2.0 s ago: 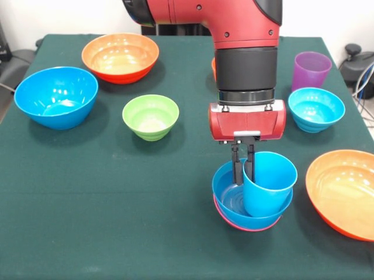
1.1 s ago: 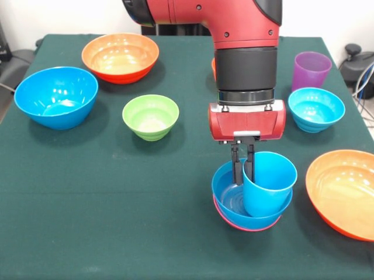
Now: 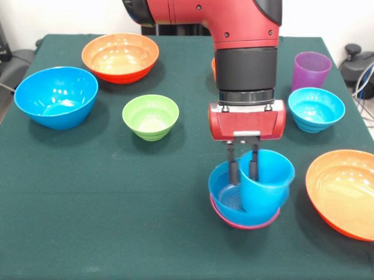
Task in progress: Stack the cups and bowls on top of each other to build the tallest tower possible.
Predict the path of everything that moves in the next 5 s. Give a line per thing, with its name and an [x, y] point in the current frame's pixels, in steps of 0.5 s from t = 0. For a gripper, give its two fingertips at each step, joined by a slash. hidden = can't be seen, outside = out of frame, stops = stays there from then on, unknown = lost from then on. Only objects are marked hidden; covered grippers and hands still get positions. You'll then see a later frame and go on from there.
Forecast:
blue plastic cup: [266, 181] [255, 176] stops
gripper: [247, 184]/[246, 184] [260, 184]/[232, 184] [262, 183]/[234, 183] [262, 183]/[234, 183] [261, 177]/[233, 177] [262, 172]/[234, 172] [263, 162]/[233, 162] [260, 143]/[229, 143] [262, 123]/[232, 123] [264, 112]/[237, 113] [279, 105]/[253, 106]

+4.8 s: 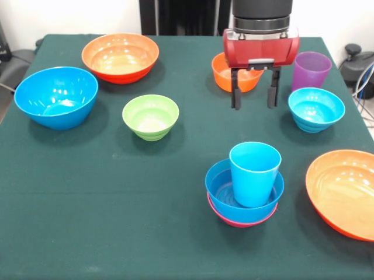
gripper: [271, 107]/[245, 108] [294, 100]/[269, 102] [298, 87]/[274, 89] [285, 72]/[260, 73] [290, 61]/[266, 63] [307, 73]/[284, 75] [278, 89]/[256, 90] [263, 95]/[242, 96] [272, 93]/[251, 94] [274, 91]/[254, 93] [279, 90]/[258, 92]

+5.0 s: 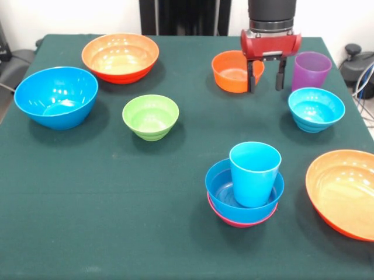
purple plastic cup: [310, 73] [310, 73] [310, 73] [310, 73] [310, 73] [310, 73] [310, 73] [310, 73] [310, 73] [310, 73] [301, 68]
gripper: [281, 90]/[260, 92] [302, 84]/[281, 87] [309, 77]/[288, 79] [305, 63]/[284, 63] [331, 18]/[308, 19] [344, 23]/[323, 24] [325, 59]/[304, 60] [314, 66]/[293, 66] [308, 65]/[288, 66] [303, 66]/[284, 67] [298, 66]/[281, 67]

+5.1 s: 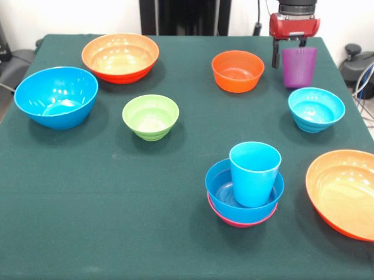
purple plastic cup: [299, 67] [300, 63] [287, 66] [295, 63] [290, 65] stops
gripper: [298, 66]/[281, 67] [301, 56]/[284, 56] [301, 40]/[282, 40] [302, 30]/[281, 29] [308, 26]/[287, 25] [310, 24]/[289, 23] [299, 25]/[299, 25] [292, 27]/[292, 27] [291, 28]/[291, 28] [292, 28]/[292, 28] [290, 31]/[290, 31]

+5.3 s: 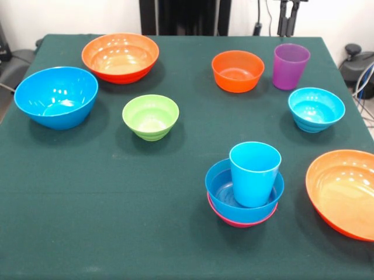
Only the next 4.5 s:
gripper: [288, 36]/[288, 36] [286, 45]/[286, 45] [284, 49]/[284, 49] [284, 50]/[284, 50] [288, 49]/[288, 49] [290, 49]/[290, 49] [290, 55]/[290, 55] [289, 56]/[289, 56] [289, 56]/[289, 56] [293, 57]/[293, 57]

